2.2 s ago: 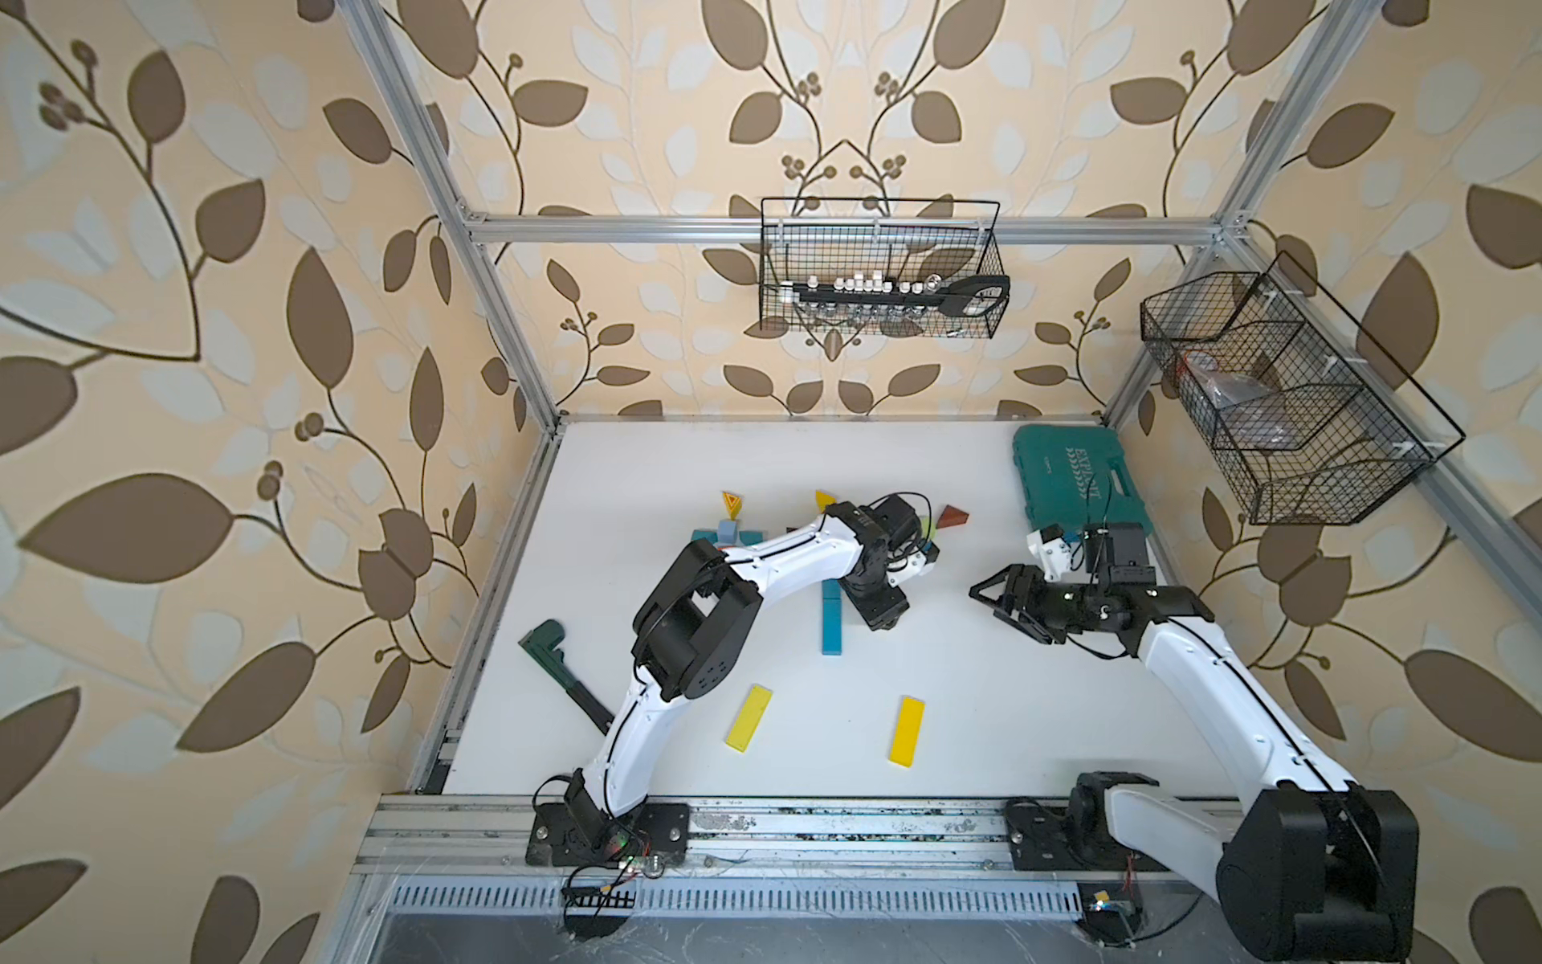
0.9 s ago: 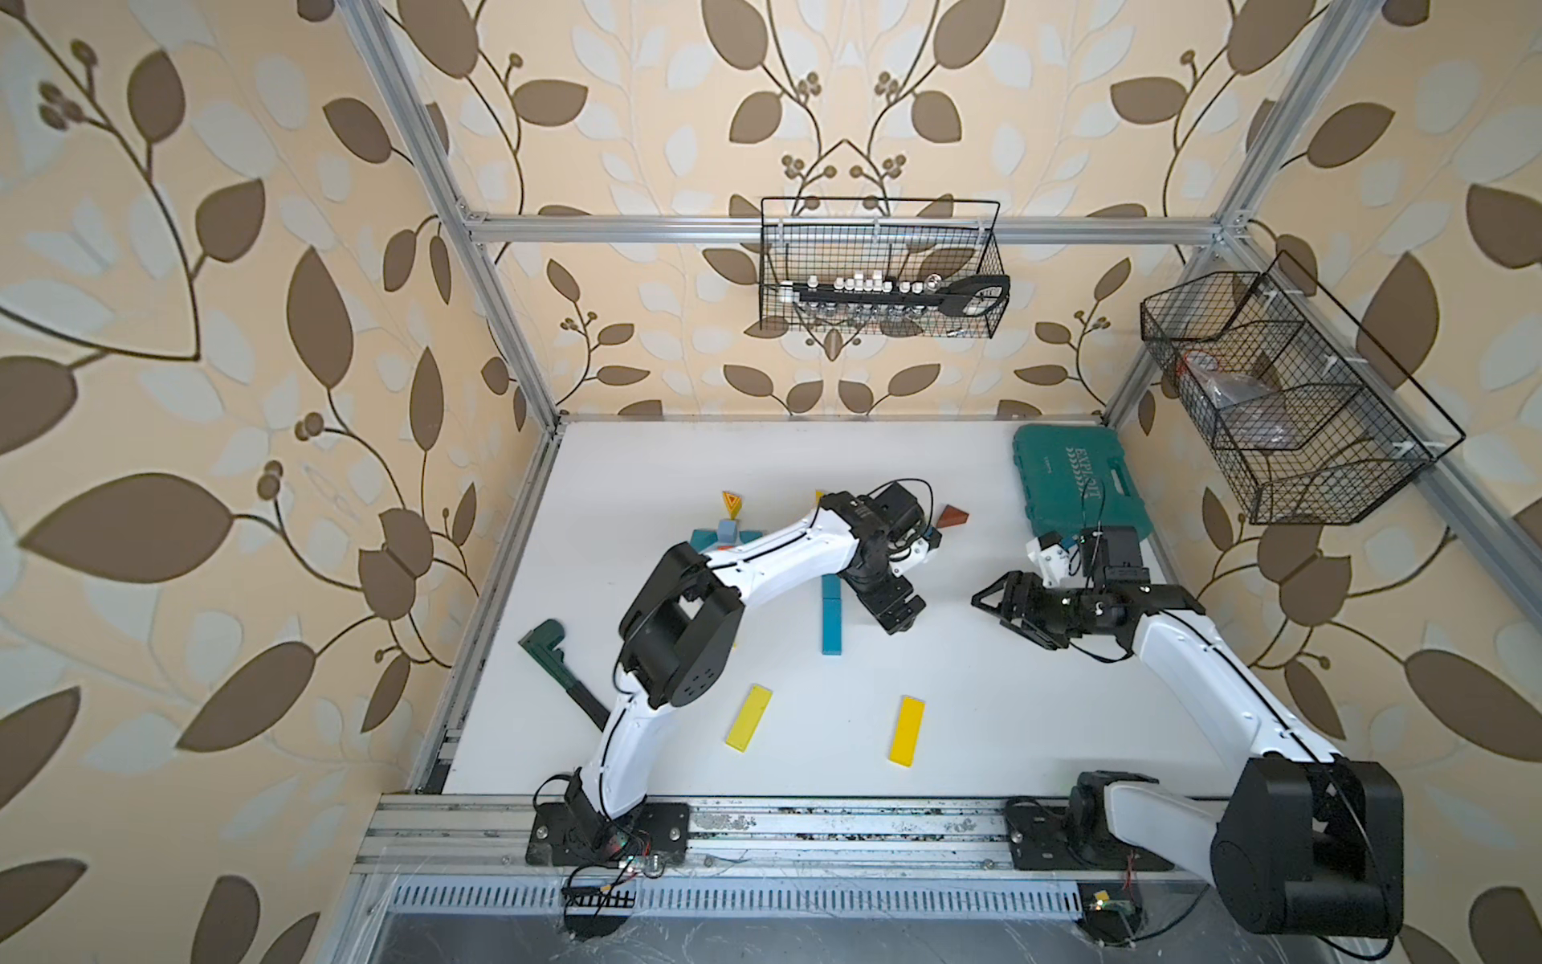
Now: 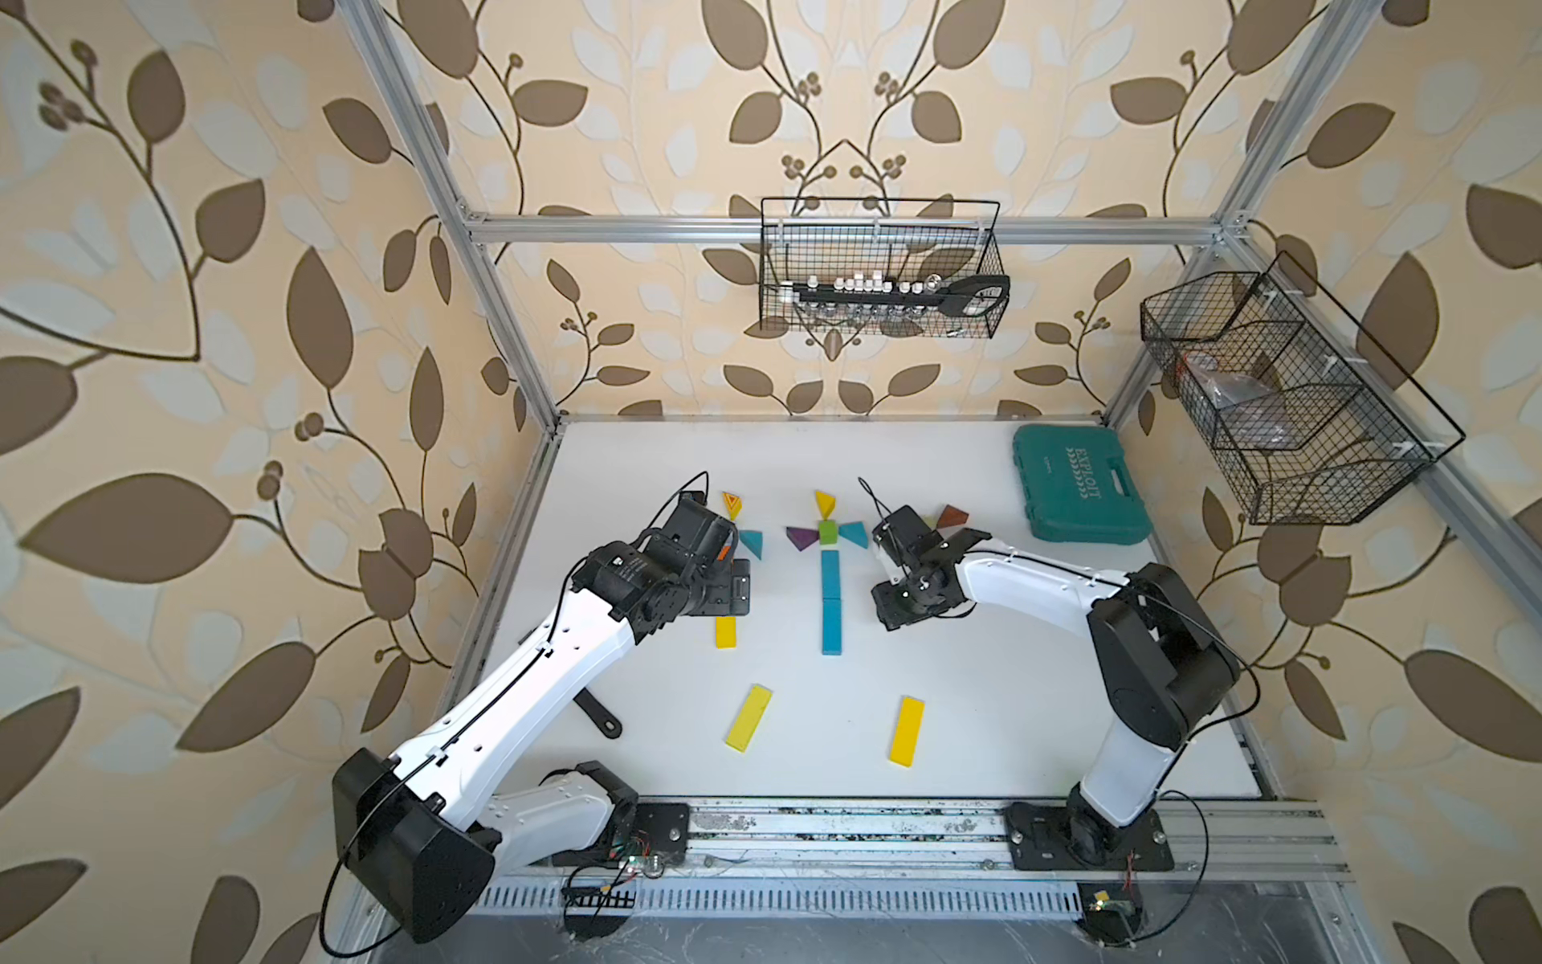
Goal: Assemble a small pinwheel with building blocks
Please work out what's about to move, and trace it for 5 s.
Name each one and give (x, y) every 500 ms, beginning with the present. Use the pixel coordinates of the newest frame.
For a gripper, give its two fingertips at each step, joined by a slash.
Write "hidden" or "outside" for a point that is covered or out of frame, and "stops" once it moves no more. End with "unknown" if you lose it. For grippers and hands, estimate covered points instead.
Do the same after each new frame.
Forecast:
robot's left gripper: (671, 578)/(736, 577) (663, 580)/(729, 580) (662, 579)/(728, 580) (663, 581)/(728, 582) (665, 582)/(730, 585) (666, 584)/(731, 587) (666, 585)/(731, 588) (661, 593)/(726, 595) (674, 632)/(738, 628) (671, 639)/(735, 635) (667, 646)/(731, 641)
robot's right gripper: (881, 617)/(910, 608) (882, 609)/(901, 602) (886, 569)/(901, 564) (908, 496)/(921, 493) (907, 500)/(920, 496) (914, 503)/(927, 500) (908, 505)/(931, 499) (926, 494)/(961, 490) (915, 723)/(966, 717) (889, 730)/(931, 729) (899, 706)/(916, 705)

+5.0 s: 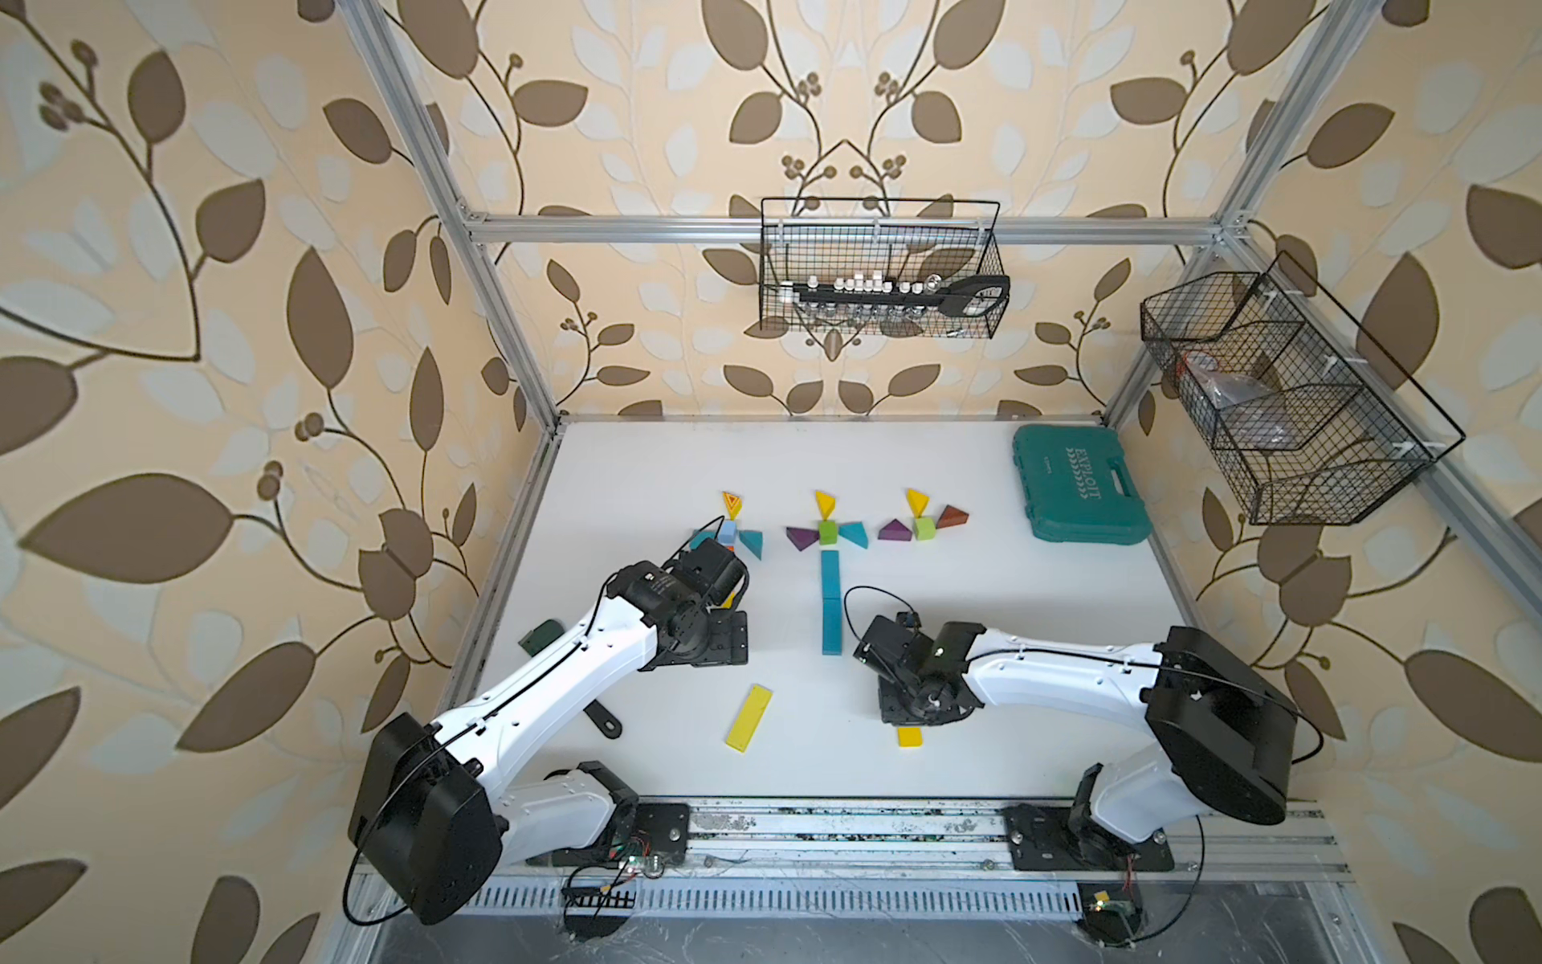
golden yellow rectangular block: (908, 713) (936, 635) (943, 594) (942, 583) (938, 575) stops
pale yellow rectangular block: (749, 716) (749, 716) (749, 716) (749, 716) (749, 716) (749, 716) (749, 716) (749, 716) (749, 716) (751, 717) (784, 691)
robot's left gripper: (667, 645)/(731, 640) (663, 653)/(728, 646) (665, 662)/(731, 655) (679, 676)/(745, 676) (687, 685)/(751, 688) (687, 687)/(751, 691) (688, 689)/(751, 693) (713, 696)/(759, 705) (727, 699)/(767, 709) (739, 706)/(768, 712) (755, 697)/(771, 700)
robot's right gripper: (897, 709)/(914, 709) (934, 608)/(949, 608) (929, 596)/(943, 595) (930, 579)/(944, 578) (927, 569)/(941, 568) (925, 564)/(942, 564) (923, 548)/(951, 549) (966, 562)/(1005, 568) (970, 569)/(1009, 576) stops

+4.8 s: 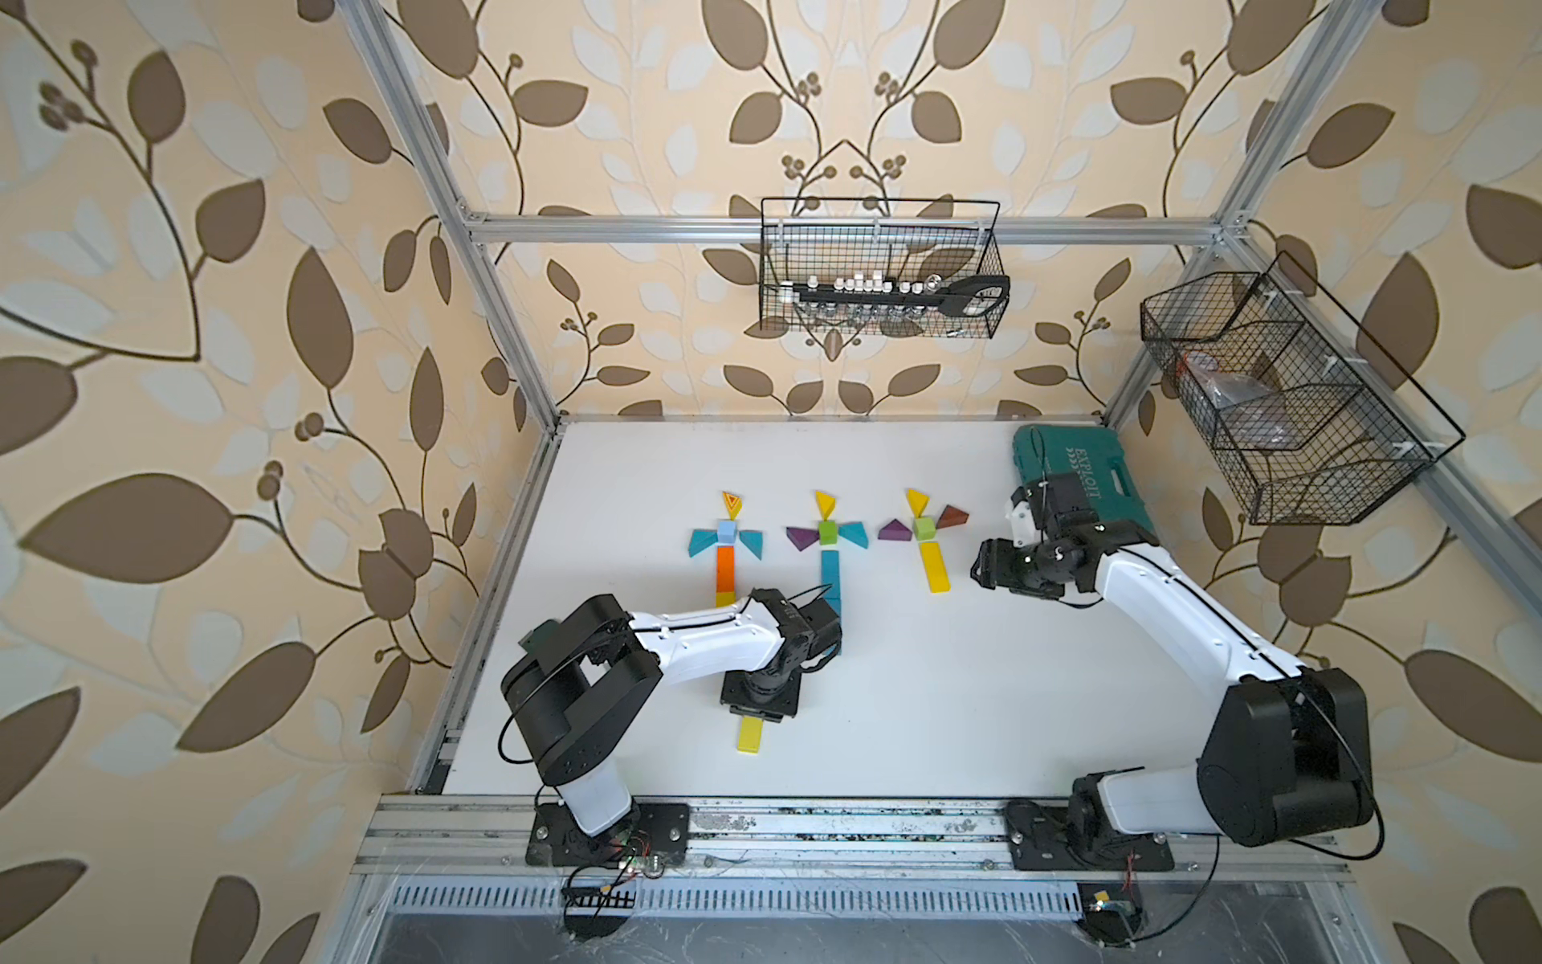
pale yellow rectangular block: (752, 718) (831, 651) (905, 648) (918, 663) (918, 663) (928, 655) (944, 641) (953, 626) stops
robot's left gripper: (747, 709)/(763, 712) (824, 639)/(841, 642) (901, 648)/(917, 651) (903, 660)/(939, 666) (781, 608)/(834, 606) (678, 602)/(742, 589) (644, 606)/(708, 591) stops
robot's right gripper: (972, 573)/(1011, 581) (1001, 555)/(1039, 568) (1013, 560)/(1048, 578) (1010, 563)/(1043, 582) (930, 628)/(966, 636) (908, 657)/(938, 659) (936, 639)/(952, 640) (941, 618)/(956, 619) (936, 612)/(952, 612) stops

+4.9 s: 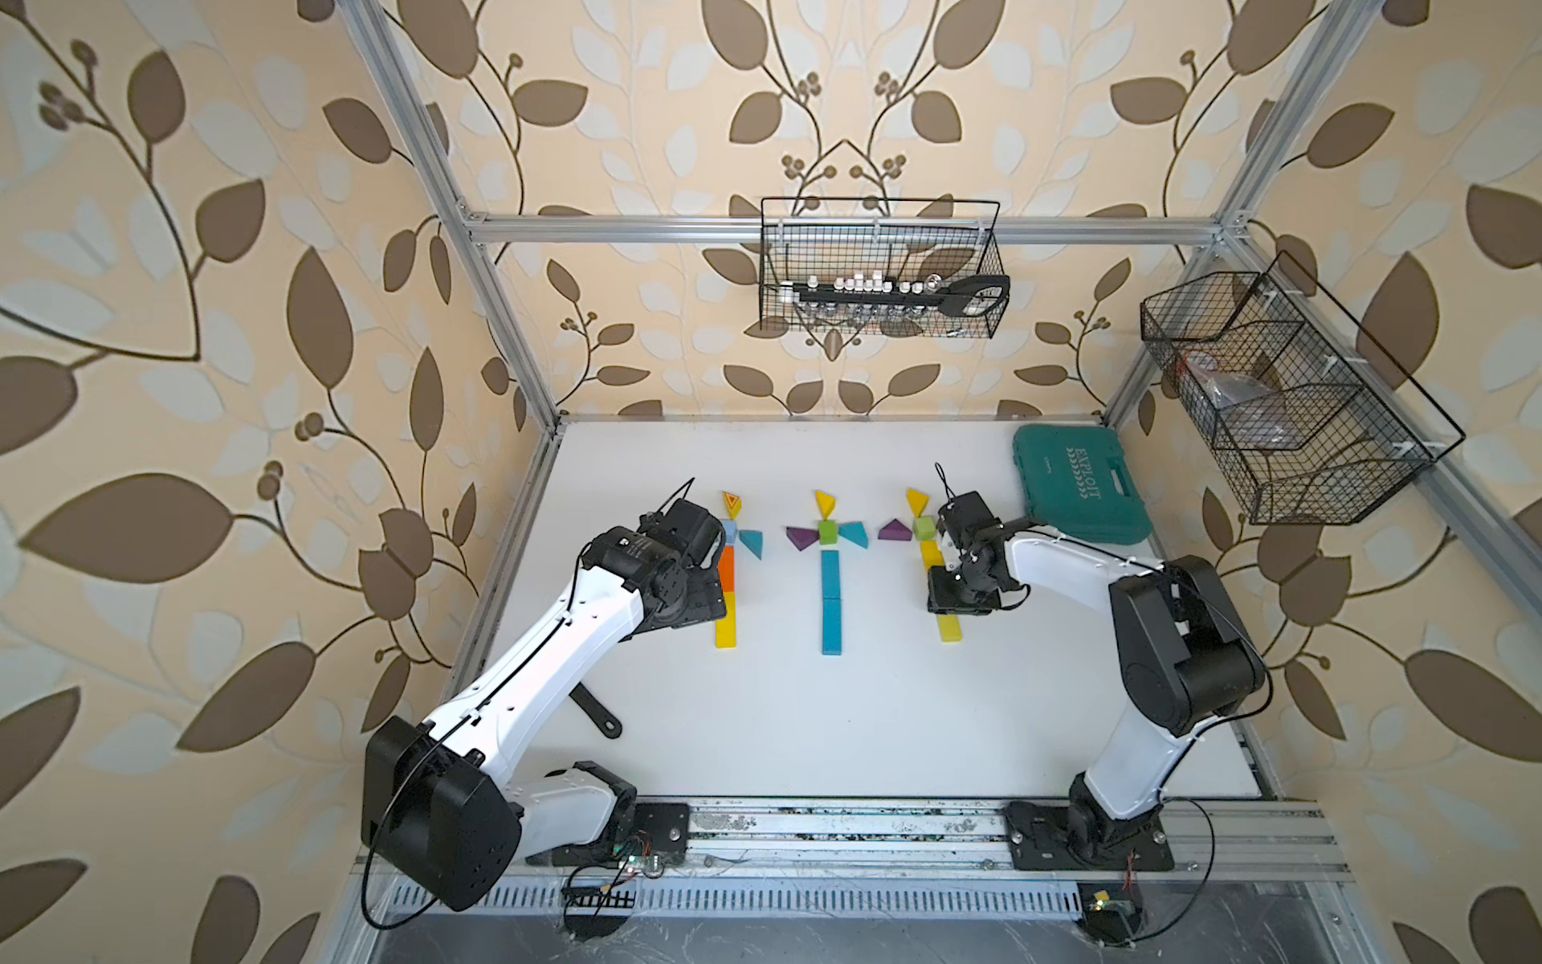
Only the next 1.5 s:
robot's left gripper: (637, 611)/(702, 596) (636, 613)/(701, 598) (593, 588)/(659, 570) (559, 599)/(616, 581)
robot's right gripper: (929, 608)/(954, 609) (928, 608)/(953, 609) (967, 532)/(1028, 539) (1013, 559)/(1075, 570)

